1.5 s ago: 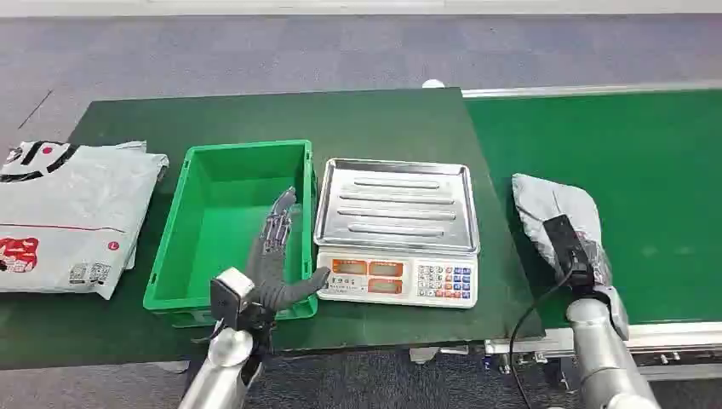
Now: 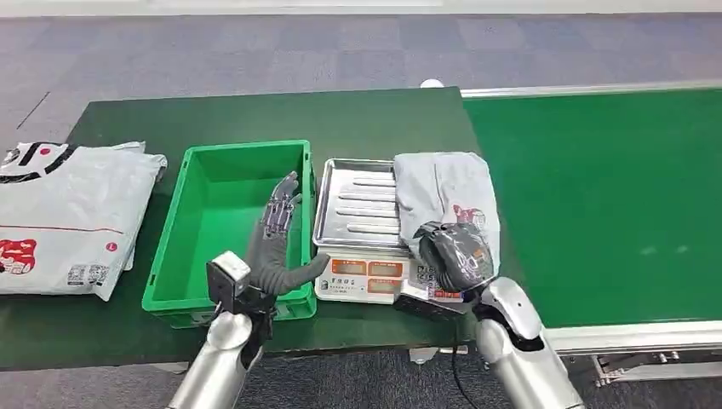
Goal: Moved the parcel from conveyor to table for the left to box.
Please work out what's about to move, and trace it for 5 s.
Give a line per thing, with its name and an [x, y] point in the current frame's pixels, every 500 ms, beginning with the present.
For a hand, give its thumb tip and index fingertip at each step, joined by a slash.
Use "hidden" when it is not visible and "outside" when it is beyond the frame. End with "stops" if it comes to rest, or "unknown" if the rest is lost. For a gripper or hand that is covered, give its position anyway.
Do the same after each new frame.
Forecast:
white plastic parcel with red logo: [448, 221] [433, 221] [418, 220] [413, 225] [414, 229] [415, 233] [415, 234] [415, 234] [415, 234] [408, 230] [377, 213]
left robot hand: [326, 258]/[296, 173] [327, 256]/[297, 172] [329, 255]/[298, 170] [330, 254]/[299, 168] [331, 251]/[302, 167] [332, 248]/[304, 165] [358, 262]/[335, 177] [412, 298]/[405, 204] [441, 329]/[450, 233] [430, 318]/[440, 235] [388, 263]/[377, 214]
right robot hand: [424, 241]/[419, 230] [423, 242]/[415, 232] [421, 242]/[412, 233] [412, 250]/[404, 224] [427, 257]/[418, 208] [441, 264]/[431, 192] [483, 238]/[482, 168] [530, 186]/[553, 141] [535, 184]/[557, 142] [532, 189]/[555, 148] [523, 206]/[549, 164]

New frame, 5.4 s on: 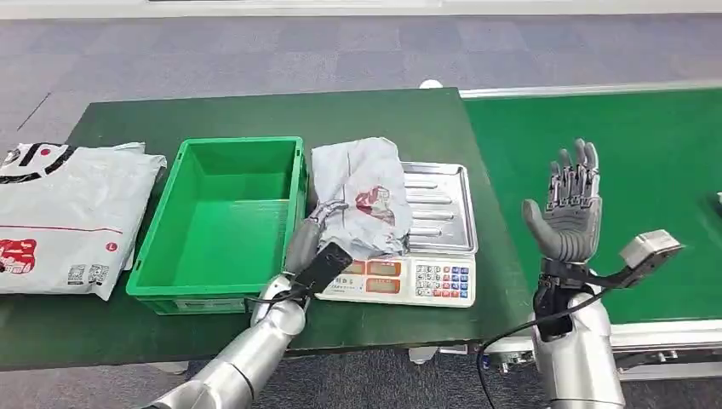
white plastic parcel with red logo: [362, 198] [351, 201] [250, 179] [158, 170] [235, 201] [258, 207] [257, 221] [259, 237] stops
white plastic parcel with red logo: [720, 198] [718, 204] [714, 210] [711, 216] [708, 221] [705, 226] [702, 230] [698, 237] [695, 244] [693, 249] [690, 254]
left robot hand: [352, 241]/[345, 204] [341, 234]/[327, 208] [228, 208]/[192, 175] [161, 198]/[119, 180] [248, 217]/[223, 179] [263, 218]/[208, 167] [227, 192]/[121, 143] [205, 210]/[123, 147] [195, 228]/[214, 137] [276, 260]/[281, 162] [347, 288]/[340, 184]
right robot hand: [528, 202]/[555, 163] [525, 199]/[551, 160] [529, 195]/[555, 159] [528, 196]/[555, 161] [522, 201]/[547, 164] [519, 205]/[542, 168] [519, 200]/[543, 164] [519, 201]/[543, 165] [519, 193]/[544, 158] [529, 193]/[577, 152] [556, 201]/[618, 153]

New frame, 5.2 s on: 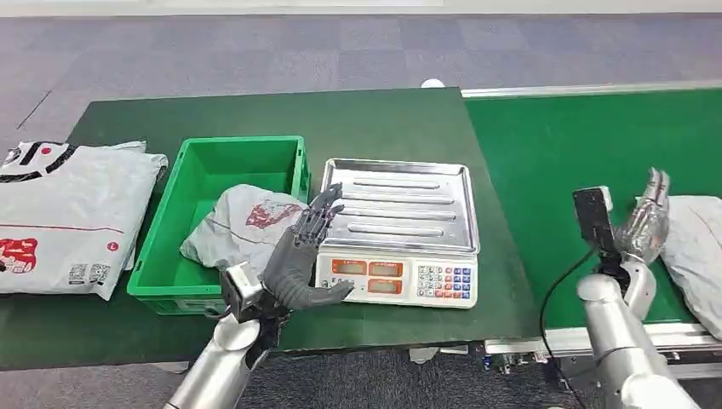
white plastic parcel with red logo: [688, 258] [684, 262] [680, 265] [676, 266] [671, 266] [666, 267] [660, 267] [653, 267] [645, 267] [638, 267] [631, 263]
right robot hand: [613, 224]/[653, 171] [649, 267]/[686, 237] [651, 281]/[684, 263] [648, 284]/[679, 268] [648, 284]/[679, 267] [648, 284]/[679, 266] [647, 284]/[678, 266] [641, 284]/[671, 267] [634, 283]/[662, 269] [628, 280]/[654, 269] [624, 272]/[646, 259]

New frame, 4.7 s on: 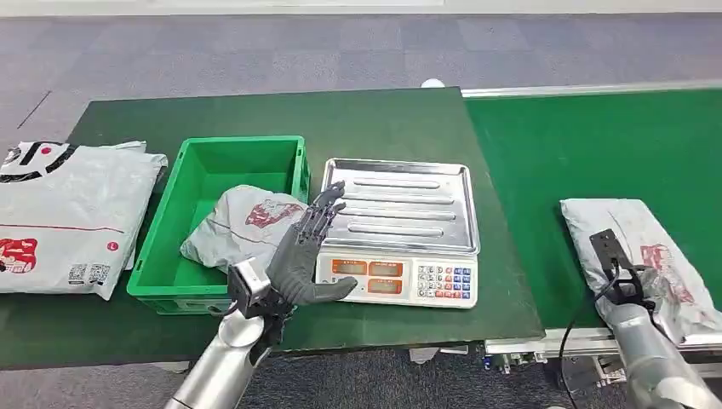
white plastic parcel with red logo: [635, 267] [628, 261] [622, 253] [616, 240] [603, 241] [543, 249] [483, 258] [481, 260] [480, 256] [450, 235] [413, 209]
left robot hand: [355, 281]/[344, 182] [355, 281]/[342, 182] [354, 280]/[340, 182] [353, 279]/[339, 180] [353, 273]/[339, 178] [354, 271]/[340, 176] [355, 271]/[340, 174] [356, 271]/[343, 174] [357, 270]/[343, 173] [364, 271]/[352, 173] [372, 272]/[362, 174]
right robot hand: [626, 279]/[651, 268] [623, 267]/[643, 253] [623, 250]/[636, 233] [630, 220]/[632, 199] [620, 218]/[622, 197] [535, 220]/[534, 203] [449, 222]/[442, 210] [446, 221]/[439, 211] [453, 213]/[443, 204] [429, 188]/[419, 177] [398, 159]/[388, 145]

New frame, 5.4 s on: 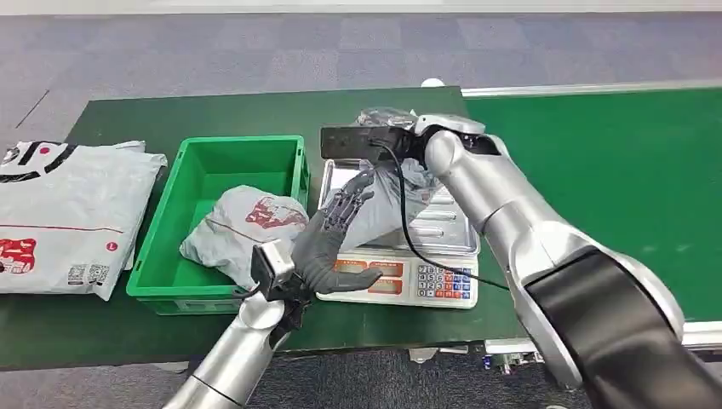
white plastic parcel with red logo: [252, 236] [252, 236] [252, 236] [252, 236] [251, 234] [243, 216] [247, 217] [250, 220] [250, 220] [252, 221] [257, 222]
white plastic parcel with red logo: [384, 189] [390, 196] [396, 206] [402, 225] [406, 221] [403, 211] [407, 211] [416, 211] [425, 207] [389, 190] [298, 155]
left robot hand: [379, 272]/[371, 174] [380, 276]/[370, 178] [378, 279]/[366, 182] [370, 282]/[359, 189] [377, 286]/[371, 206] [363, 226]/[346, 163] [370, 223]/[365, 184] [378, 225]/[382, 202] [379, 217]/[376, 193] [343, 209]/[337, 185] [254, 193]/[240, 172]
right robot hand: [372, 136]/[363, 120] [390, 142]/[381, 125] [407, 155]/[403, 127] [427, 185]/[454, 117] [488, 185]/[562, 111] [491, 180]/[576, 102] [490, 180]/[576, 101] [488, 182]/[572, 103] [485, 186]/[565, 107] [484, 189]/[564, 110] [485, 193]/[564, 113]

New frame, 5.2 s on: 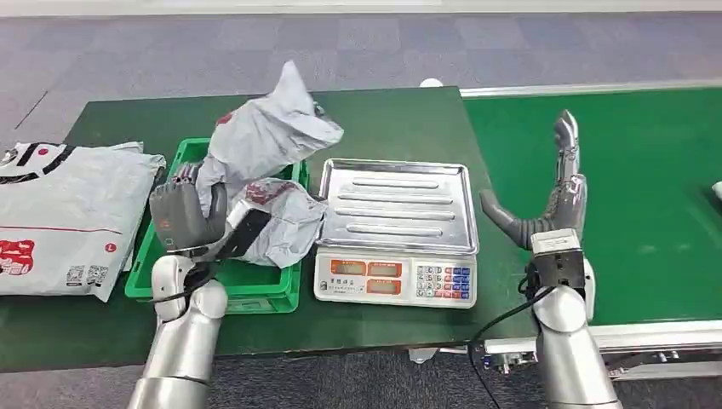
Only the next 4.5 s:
white plastic parcel with red logo: [262, 141] [257, 175] [254, 197] [253, 200] stops
white plastic parcel with red stripe: [718, 191] [715, 197] [712, 202] [709, 207] [706, 211] [702, 216] [699, 222] [696, 227] [692, 233] [689, 240]
left robot hand: [219, 186]/[201, 167] [224, 202]/[191, 173] [245, 216]/[204, 173] [288, 226]/[252, 166] [331, 237]/[301, 159] [340, 241]/[312, 159] [341, 243]/[314, 161] [347, 247]/[320, 167] [350, 244]/[322, 168] [347, 241]/[319, 166]
right robot hand: [485, 194]/[564, 114] [482, 203]/[557, 122] [482, 205]/[552, 129] [487, 198]/[552, 135] [493, 190]/[551, 141] [494, 190]/[551, 146] [493, 192]/[551, 149] [490, 191]/[546, 149] stops

